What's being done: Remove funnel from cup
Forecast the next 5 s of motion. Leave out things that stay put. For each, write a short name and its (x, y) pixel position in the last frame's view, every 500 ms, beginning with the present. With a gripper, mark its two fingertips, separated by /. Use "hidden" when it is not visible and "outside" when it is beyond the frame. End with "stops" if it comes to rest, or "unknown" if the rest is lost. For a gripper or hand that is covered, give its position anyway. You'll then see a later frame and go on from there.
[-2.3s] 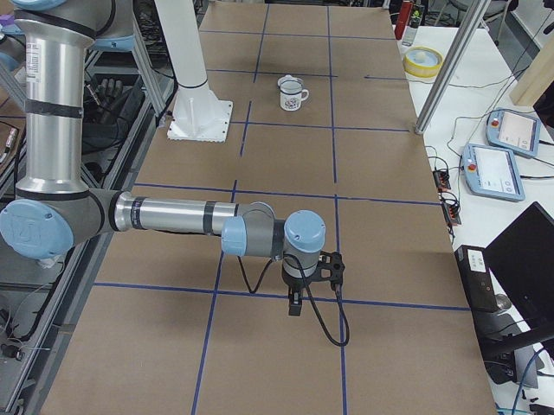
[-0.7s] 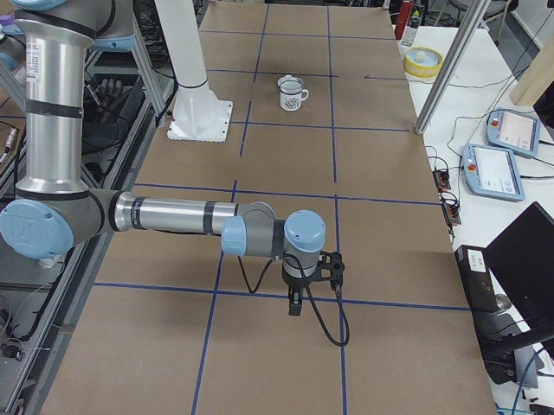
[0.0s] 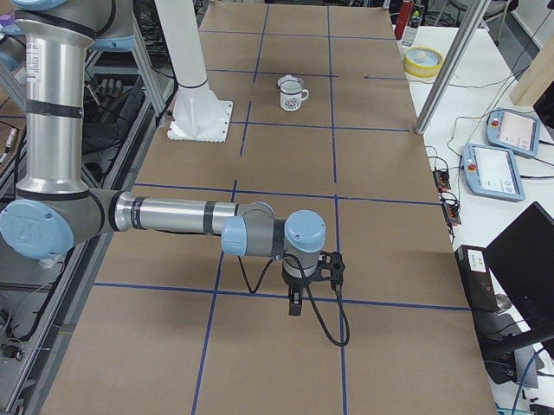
clear glass funnel: (292, 88) (292, 88) (292, 88) (292, 88) (292, 88) (292, 88) (293, 87) (296, 77) (298, 66) (315, 61) (344, 61)
robot's left gripper: outside (322, 23)/(326, 27) (312, 49)/(320, 56) (303, 71)/(310, 79) (299, 83)/(304, 91) (297, 88)/(301, 95) (298, 92)/(298, 92) (295, 86)/(296, 86) (297, 68)/(298, 68) (325, 54)/(325, 54) (353, 55)/(354, 54)

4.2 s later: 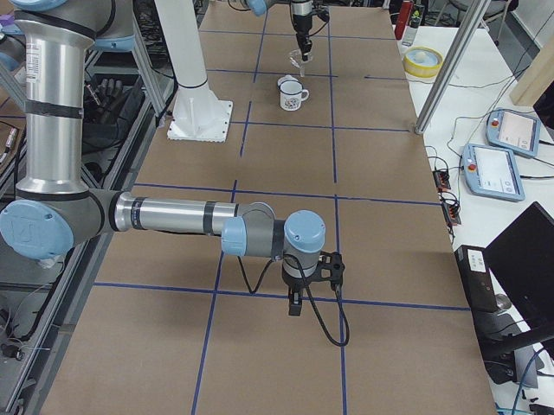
clear glass funnel: (299, 61) (328, 61) (356, 61) (361, 70) (364, 79) stops
robot's left gripper: (308, 61)/(308, 61) (339, 53)/(340, 53) (363, 57)/(363, 57) (372, 65)/(373, 65) (371, 75)/(372, 75) (366, 80)/(372, 77) (361, 71)/(371, 68) (339, 49)/(348, 52) (305, 44)/(310, 51) (288, 65)/(291, 74) (289, 75)/(291, 84)

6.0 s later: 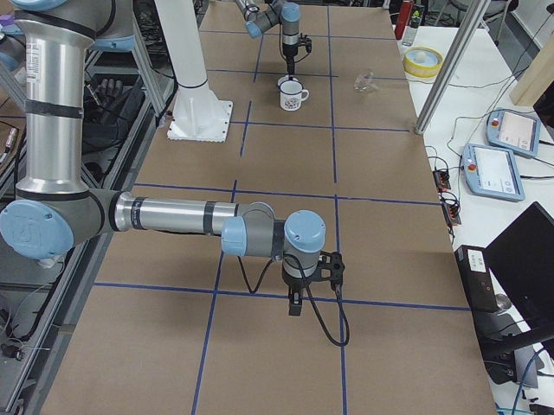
white lid with knob: (289, 82) (289, 82) (289, 82) (289, 82) (289, 82) (289, 81) (288, 77) (284, 70) (285, 72) (289, 78) (291, 83)
robot's left gripper: (287, 75)/(289, 83) (287, 75)/(289, 83) (287, 76)/(288, 84) (286, 79)/(287, 84) (285, 79)/(286, 84) (286, 78)/(286, 82) (282, 67)/(282, 70) (278, 60)/(280, 63) (285, 73)/(287, 77) (287, 78)/(289, 82) (288, 79)/(290, 83)

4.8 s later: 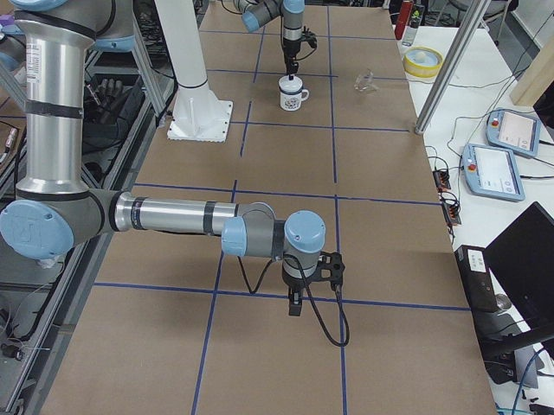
robot's left gripper: (287, 79)/(289, 83) (288, 80)/(290, 84) (289, 81)/(291, 85) (289, 81)/(291, 85) (289, 81)/(291, 85) (289, 79)/(292, 85) (295, 61)/(299, 70) (316, 18)/(317, 26) outside outside outside

